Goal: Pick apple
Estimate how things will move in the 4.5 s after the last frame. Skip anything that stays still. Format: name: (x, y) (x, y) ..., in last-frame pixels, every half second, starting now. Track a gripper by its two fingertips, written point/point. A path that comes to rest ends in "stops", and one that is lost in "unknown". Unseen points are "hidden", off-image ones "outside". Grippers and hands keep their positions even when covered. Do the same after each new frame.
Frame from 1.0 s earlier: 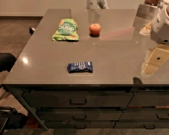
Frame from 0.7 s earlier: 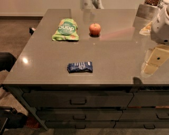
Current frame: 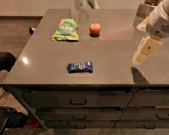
red apple: (95, 29) (95, 29) (95, 29) (95, 29) (95, 29) (95, 29) (95, 29) (94, 29) (92, 30) (92, 26)
robot gripper: (135, 64)/(137, 28) (128, 52)/(138, 24) (122, 44)/(138, 21) (113, 38)/(134, 20) (102, 34)/(124, 20) (95, 34)/(115, 21) (87, 33)/(106, 22) (85, 33)/(101, 24) (86, 31)/(96, 26) (87, 27)/(96, 22)

